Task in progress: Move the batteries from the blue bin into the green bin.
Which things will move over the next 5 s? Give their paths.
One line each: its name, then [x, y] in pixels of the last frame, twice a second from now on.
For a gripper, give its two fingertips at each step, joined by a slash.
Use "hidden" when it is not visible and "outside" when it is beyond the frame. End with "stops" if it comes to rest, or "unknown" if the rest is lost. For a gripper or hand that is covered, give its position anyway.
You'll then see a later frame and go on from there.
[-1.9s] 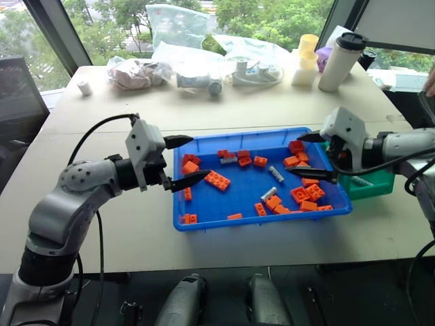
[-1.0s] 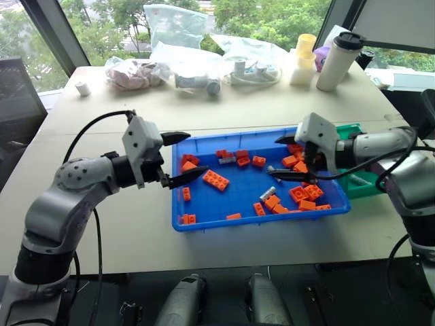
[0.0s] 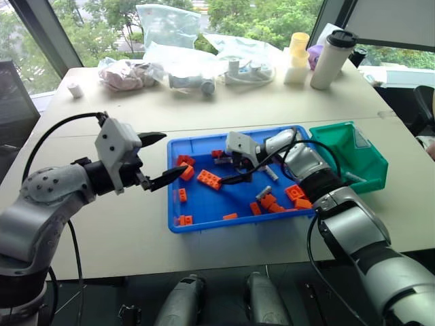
silver battery: [223, 161] [225, 164] [228, 170] [228, 170] [228, 170] [228, 171] [228, 172] [295, 160] [345, 159] hidden hidden
long orange brick: [210, 179] [215, 180] [216, 177] [221, 179] [221, 178] [216, 180] [209, 187] stops
small orange brick: hidden [240, 162] [243, 164] [247, 165] [251, 165] [255, 170] [259, 175] stops
left gripper: [167, 135]/[188, 166] [166, 134]/[187, 165] [169, 136]/[190, 166] [169, 135]/[190, 165] [170, 133]/[191, 164] [170, 132]/[191, 164] [170, 132]/[191, 164] [186, 133]/[205, 164] [199, 133]/[216, 165] [200, 134]/[216, 166] [195, 136]/[213, 166]
right gripper: [220, 156]/[217, 181] [224, 158]/[222, 183] [225, 162]/[225, 178] [231, 163]/[231, 180] [238, 162]/[238, 179] [234, 165]/[234, 177] [229, 168]/[229, 175] [297, 158]/[295, 164] [353, 146]/[345, 157] [303, 139]/[296, 167] [272, 159]/[278, 189]

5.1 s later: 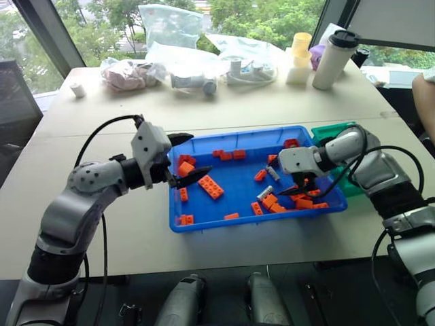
silver battery: [265, 193] [249, 197] [212, 208] [194, 211] [193, 212] [193, 211] [192, 210] [235, 160] [323, 134] hidden hidden
small orange brick: [260, 175] [260, 178] [260, 184] [247, 187] stops
left gripper: [194, 136]/[212, 166] [191, 137]/[210, 167] [190, 137]/[209, 167] [190, 137]/[209, 167] [184, 133]/[203, 164] [181, 135]/[201, 165] [178, 136]/[199, 166] [181, 135]/[202, 165] [196, 132]/[213, 163] [200, 133]/[217, 164] [199, 134]/[216, 165]
right gripper: [268, 164]/[277, 194] [260, 173]/[267, 194] [256, 183]/[258, 188] [229, 170]/[240, 202] [195, 185]/[208, 218] [189, 194]/[200, 221] [187, 199]/[195, 221] [234, 148]/[236, 171] [329, 124]/[315, 144] [335, 134]/[317, 153] [306, 150]/[289, 169]

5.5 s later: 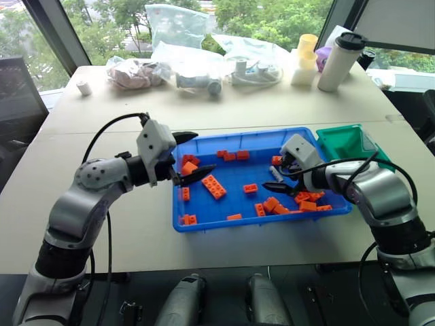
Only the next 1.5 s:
silver battery: [276, 174] [285, 164] [337, 122] [349, 161]
right gripper: [277, 166]/[262, 185] [286, 159]/[279, 168] [342, 114]/[334, 123] [364, 132]/[349, 150]

